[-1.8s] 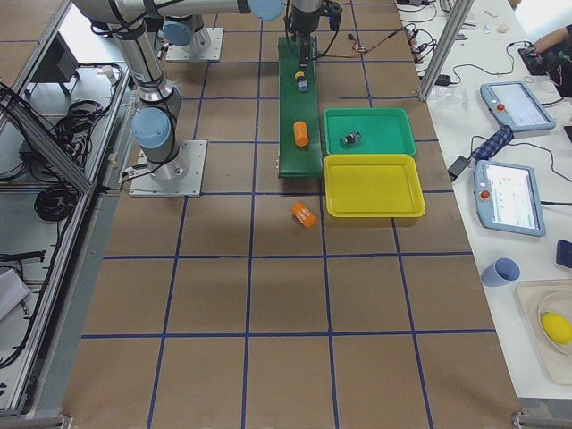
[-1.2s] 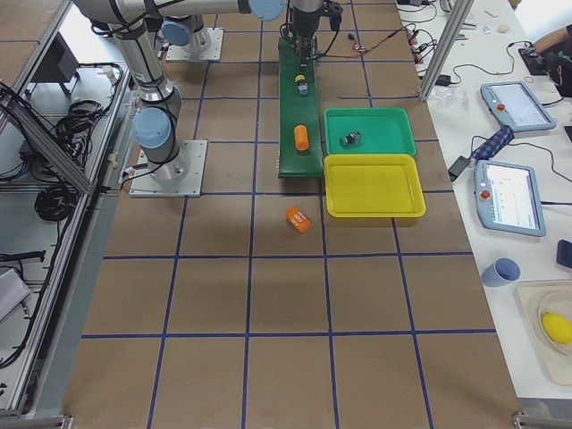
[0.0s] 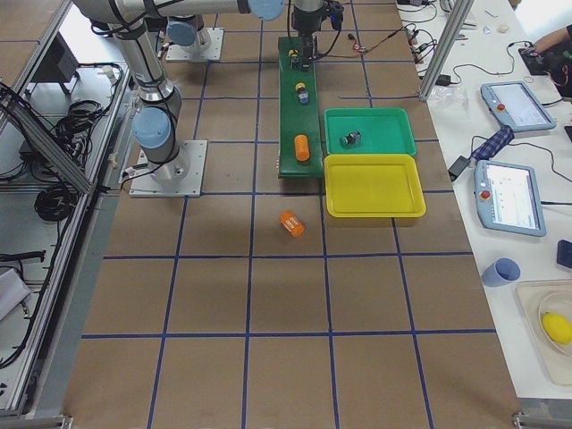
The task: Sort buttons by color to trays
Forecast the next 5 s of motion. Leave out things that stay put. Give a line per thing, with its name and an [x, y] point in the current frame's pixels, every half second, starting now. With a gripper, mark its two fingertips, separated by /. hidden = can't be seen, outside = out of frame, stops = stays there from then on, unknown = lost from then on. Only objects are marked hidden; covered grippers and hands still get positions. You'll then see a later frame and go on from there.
plain orange cylinder: [302, 147] [302, 152] [302, 156] [302, 160] [303, 165] [305, 178] [310, 203] [311, 213] stops
yellow button with blue-gray base: [302, 94] [302, 97] [303, 100] [303, 104] [303, 107] [304, 111] [304, 116] [305, 120] [305, 124] [305, 128] [306, 132]
yellow button with black base: [294, 59] [294, 62] [295, 65] [295, 68] [295, 71] [296, 76] hidden hidden hidden hidden hidden
green button with dark base: hidden hidden hidden hidden hidden hidden hidden hidden [327, 7] [315, 15] [302, 29]
robot's left gripper: [317, 31]/[299, 36] [332, 15]/[316, 21] [337, 8]/[320, 11] [341, 3]/[324, 5] [339, 7]/[323, 8] [338, 10]/[322, 11] [335, 14]/[324, 14] [332, 12]/[325, 12] [329, 9]/[322, 9] [316, 17]/[309, 17] [303, 33]/[295, 33]
robot's right gripper: [302, 53]/[305, 71] [302, 53]/[304, 72] [302, 54]/[304, 72] [302, 55]/[304, 73] [296, 60]/[298, 78] [299, 86]/[299, 103] [297, 98]/[298, 115] [293, 109]/[301, 126] [292, 123]/[309, 138] [294, 130]/[315, 137] [298, 135]/[320, 136]

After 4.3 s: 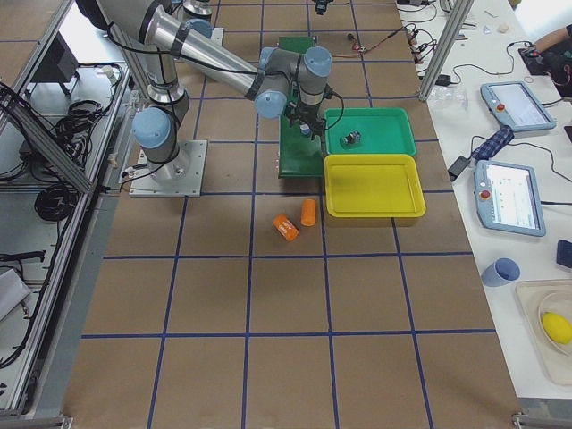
yellow button with blue-gray base: [305, 126] [305, 130] [307, 133] [309, 134] [315, 134] [330, 148] [342, 163] [339, 171] stops
yellow button with black base: hidden hidden hidden hidden [297, 100] hidden hidden hidden hidden [296, 113] [297, 117]
green button with dark base: [321, 9] [308, 22] [299, 34] [298, 43] [298, 50] [298, 54] [298, 58] [298, 61] hidden hidden hidden
robot's left gripper: [322, 12]/[315, 12] [309, 25]/[301, 26] [301, 41]/[292, 42] [301, 49]/[293, 50] [306, 46]/[289, 48] [309, 40]/[290, 44] [314, 32]/[298, 39] [310, 5]/[300, 14] outside outside outside
robot's right gripper: [292, 126]/[312, 138] [296, 133]/[318, 136] [301, 137]/[321, 137] [302, 140]/[319, 140] [312, 140]/[322, 140] [335, 150]/[346, 151] [336, 168]/[348, 169] [327, 159]/[351, 161] [300, 141]/[325, 143] [288, 131]/[311, 133] [287, 130]/[310, 132]

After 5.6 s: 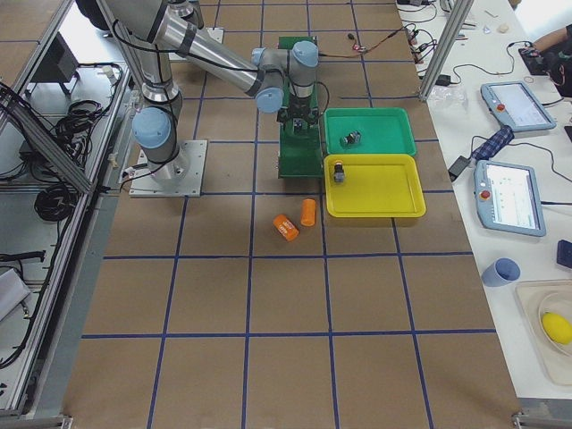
yellow button with black base: [298, 122] [306, 127] [315, 132] [325, 142] [337, 170] [346, 189] stops
robot's right gripper: [285, 129]/[307, 131] [287, 130]/[305, 131] [297, 131]/[305, 132] [326, 147]/[335, 148] [342, 176]/[351, 177] [337, 182]/[355, 183] [323, 149]/[349, 150] [297, 134]/[322, 136] [290, 132]/[313, 134] stops

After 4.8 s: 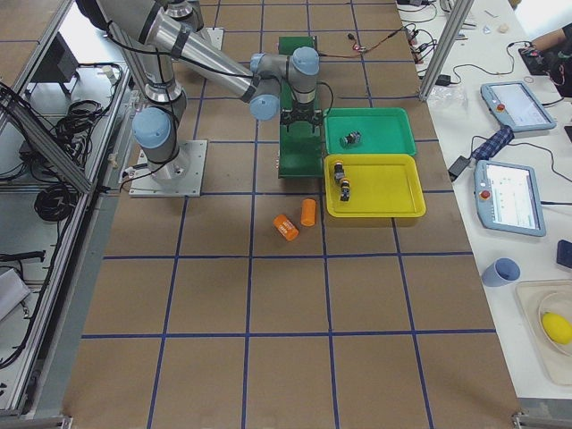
green button with dark base: hidden hidden hidden hidden [302, 121] [302, 122] [302, 124] [304, 126] [318, 126] [327, 131] [334, 139]
robot's right gripper: [289, 131]/[312, 131] [289, 131]/[312, 132] [289, 131]/[312, 131] [290, 130]/[313, 130] [289, 129]/[312, 129] [289, 130]/[312, 130] [289, 129]/[312, 130] [295, 131]/[309, 132] [311, 131]/[321, 131] [338, 132]/[348, 132] [338, 135]/[352, 135]

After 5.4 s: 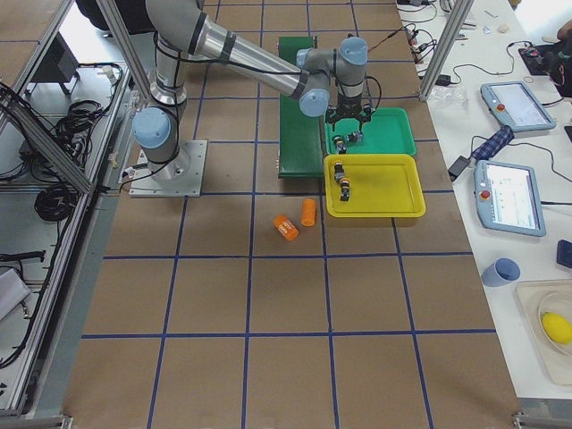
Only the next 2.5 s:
robot's right gripper: [335, 129]/[359, 128] [328, 97]/[354, 99] [323, 70]/[346, 79] [315, 59]/[327, 75] [314, 53]/[320, 70] [312, 50]/[315, 67]

